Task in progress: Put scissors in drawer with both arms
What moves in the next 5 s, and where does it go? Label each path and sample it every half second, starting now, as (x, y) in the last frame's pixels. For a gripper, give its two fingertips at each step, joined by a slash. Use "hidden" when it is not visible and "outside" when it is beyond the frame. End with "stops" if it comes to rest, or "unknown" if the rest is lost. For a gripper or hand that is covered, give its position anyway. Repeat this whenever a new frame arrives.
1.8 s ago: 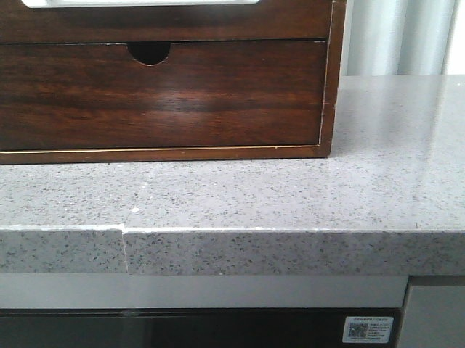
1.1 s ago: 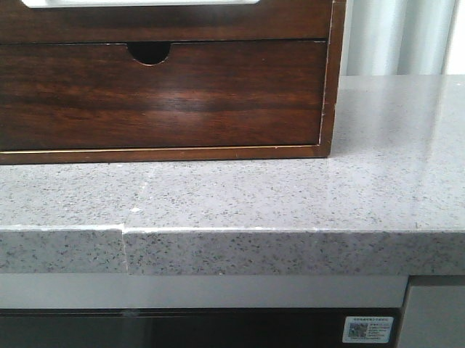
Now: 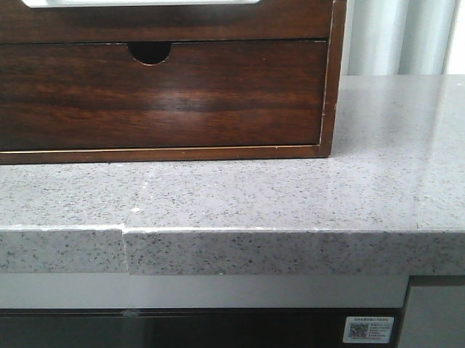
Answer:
dark wooden drawer with white handle: (164, 19) (164, 19) (164, 19) (164, 19) (164, 19) (164, 19) (164, 19) (164, 19) (164, 19) (165, 18) (176, 22)
left gripper: outside outside outside outside outside outside outside (75, 24)/(68, 16) (83, 9)/(76, 4) (80, 5)/(76, 1) outside

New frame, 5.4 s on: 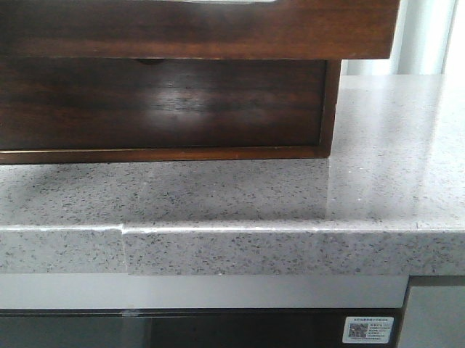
dark wooden drawer with white handle: (189, 28) (193, 36) stops

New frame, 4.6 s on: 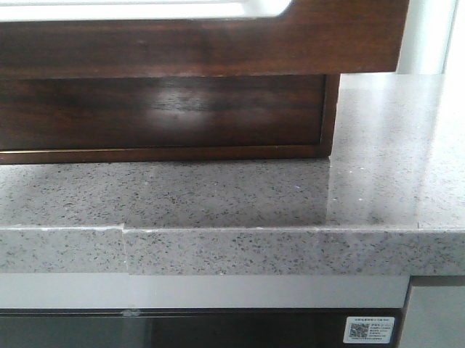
dark wooden drawer with white handle: (194, 36) (194, 36) (194, 36) (194, 36) (194, 36) (194, 36) (194, 36) (196, 36) (200, 37) (200, 36) (204, 37)

